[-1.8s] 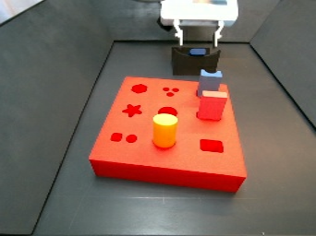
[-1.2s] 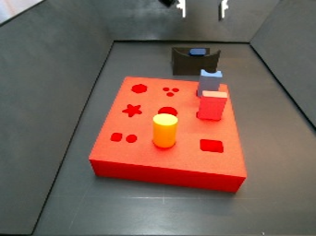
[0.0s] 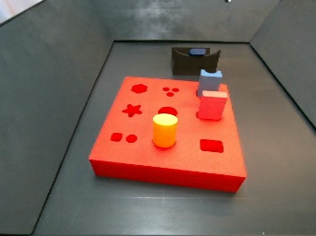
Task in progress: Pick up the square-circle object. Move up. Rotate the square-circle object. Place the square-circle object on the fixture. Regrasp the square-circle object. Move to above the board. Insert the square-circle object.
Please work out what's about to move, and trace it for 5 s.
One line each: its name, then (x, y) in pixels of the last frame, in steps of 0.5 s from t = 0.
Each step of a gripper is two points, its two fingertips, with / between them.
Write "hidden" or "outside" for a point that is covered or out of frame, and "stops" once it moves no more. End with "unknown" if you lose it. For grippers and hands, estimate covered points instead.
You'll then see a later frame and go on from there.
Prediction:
dark blue two-pronged square-circle peg: (196, 57) (196, 57) (196, 57) (196, 57) (196, 57) (196, 57) (196, 57) (196, 57) hidden (173, 23) (153, 4)
gripper: (227, 2)/outside (225, 2)/outside outside outside outside (215, 14)/(182, 12) (210, 35)/(180, 35) (209, 52)/(180, 52) (196, 52)/(184, 52) (181, 27)/(167, 27) (162, 1)/(147, 1)

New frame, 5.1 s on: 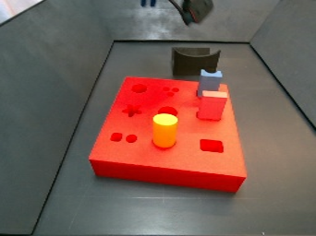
dark blue two-pronged square-circle peg: (149, 0) hidden (147, 0) (143, 0) (138, 0) stops

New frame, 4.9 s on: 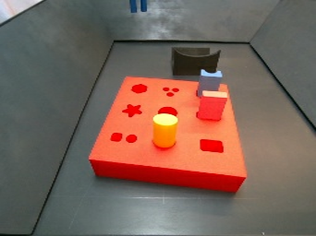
dark blue two-pronged square-circle peg: (137, 0) (137, 0) (136, 13) (137, 32) (138, 48) (139, 52) stops
gripper: outside outside (130, 10)/(146, 10) (132, 30)/(146, 30) (133, 48)/(146, 48) (128, 53)/(153, 53) (126, 53)/(155, 53) (126, 53)/(155, 53) (126, 52)/(155, 52) (125, 33)/(155, 33) (123, 26)/(154, 24)

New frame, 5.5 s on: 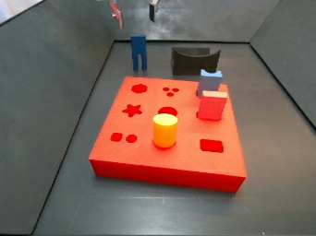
gripper: (124, 28)/(152, 22) (127, 30)/(149, 21) (132, 31)/(144, 20) (138, 32)/(139, 20) (144, 31)/(134, 20) (149, 30)/(129, 21) (152, 28)/(126, 22) (154, 26)/(123, 24) (154, 28)/(122, 27) (153, 46)/(123, 45) (145, 51)/(132, 51)

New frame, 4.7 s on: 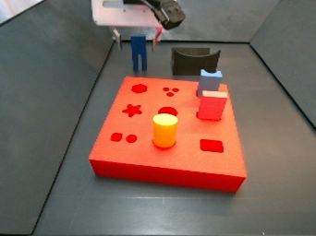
dark blue two-pronged square-circle peg: (139, 52) (133, 44) (124, 24) (116, 8) (109, 0) hidden hidden hidden hidden (106, 0) (116, 42)
gripper: (153, 51)/(124, 51) (141, 44)/(128, 44) (133, 23)/(118, 24) (125, 2)/(110, 3) outside outside outside outside outside outside (147, 51)/(117, 48)

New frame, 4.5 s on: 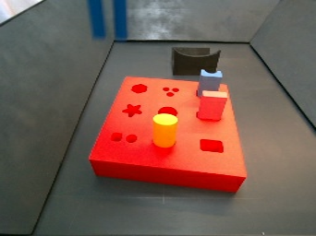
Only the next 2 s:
dark blue two-pronged square-circle peg: (106, 0) (116, 42) (126, 84) (120, 104) (120, 109)
gripper: outside (147, 51)/(117, 48) (142, 88)/(116, 85) (134, 109)/(109, 107) (134, 112)/(109, 110)

